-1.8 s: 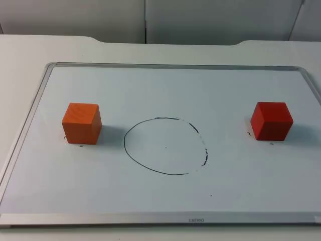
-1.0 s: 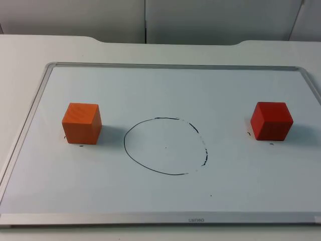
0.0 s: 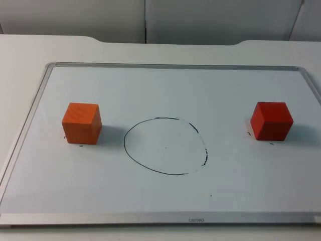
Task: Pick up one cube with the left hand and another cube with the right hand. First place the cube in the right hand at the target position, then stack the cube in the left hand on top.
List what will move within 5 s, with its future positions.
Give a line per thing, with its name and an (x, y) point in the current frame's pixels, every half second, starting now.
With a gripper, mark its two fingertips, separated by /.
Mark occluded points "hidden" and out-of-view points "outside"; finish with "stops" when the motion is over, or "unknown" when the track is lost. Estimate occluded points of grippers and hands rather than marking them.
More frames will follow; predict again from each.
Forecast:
red cube: (271, 121) (271, 121) (271, 121) (271, 121) (271, 121) (272, 121) (288, 98) hidden hidden hidden hidden
robot's left gripper: outside outside outside outside outside outside outside outside outside (32, 67)/(81, 60) (63, 97)/(108, 97)
robot's right gripper: outside outside (311, 76)/outside (288, 105)/outside (261, 114)/(305, 116) (273, 115)/(303, 117) (279, 104)/(305, 105) outside outside outside outside

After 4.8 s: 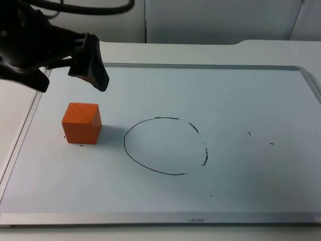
orange cube: (82, 124) (82, 124) (82, 124) (79, 118) (71, 104) (64, 91) (50, 98) (33, 118) (25, 129) (28, 128) (31, 127)
red cube: hidden hidden hidden hidden hidden (299, 13) (267, 41) (215, 88) (181, 119) (174, 127) (170, 131)
robot's left gripper: (55, 93)/(101, 92) (64, 111)/(110, 115) (61, 122)/(105, 126) (78, 120)/(102, 122) (71, 124)/(96, 126) (48, 81)/(78, 85) (29, 89)/(61, 98) (9, 124)/(42, 133) (10, 120)/(43, 129) (17, 118)/(50, 127) (17, 118)/(50, 126)
robot's right gripper: outside outside outside outside outside outside (257, 39)/(282, 26) (204, 99)/(224, 86) (173, 115)/(193, 103) (171, 127)/(190, 115) (170, 130)/(189, 118)

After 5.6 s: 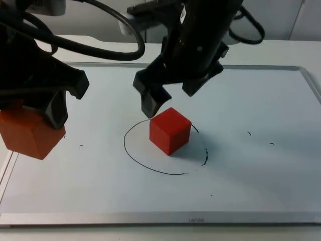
orange cube: (32, 128) (54, 96) (119, 94) (161, 95) (166, 102) (170, 108) (171, 111) stops
robot's left gripper: (19, 119)/(52, 127) (40, 91)/(72, 98) (131, 89)/(159, 97) (162, 90)/(187, 98) (161, 105)/(185, 114) (169, 105)/(192, 115) (167, 105)/(189, 116) (163, 102)/(195, 117) (184, 6)/(225, 16) outside outside
robot's right gripper: (162, 102)/(193, 85) outside outside outside outside outside outside outside outside outside outside

